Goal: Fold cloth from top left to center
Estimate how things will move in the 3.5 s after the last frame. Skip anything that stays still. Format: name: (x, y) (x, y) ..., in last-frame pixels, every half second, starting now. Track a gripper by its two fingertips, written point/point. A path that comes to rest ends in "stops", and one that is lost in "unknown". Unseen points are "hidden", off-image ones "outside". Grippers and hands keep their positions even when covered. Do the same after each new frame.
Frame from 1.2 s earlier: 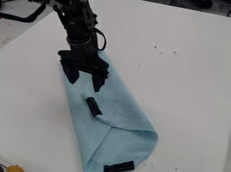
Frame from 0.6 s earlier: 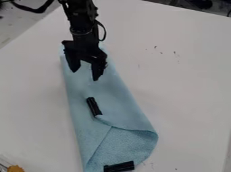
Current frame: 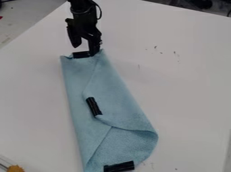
light blue cloth: (106, 115) (106, 114) (106, 114) (105, 109) (106, 109) (107, 112) (108, 115) (109, 118)
black robot gripper: (75, 47)/(92, 56) (75, 48)/(90, 56) (77, 53)/(88, 59) (81, 53)/(85, 55) (85, 51)/(88, 54) (88, 64)/(95, 69) (91, 77)/(101, 84) (95, 90)/(108, 99)

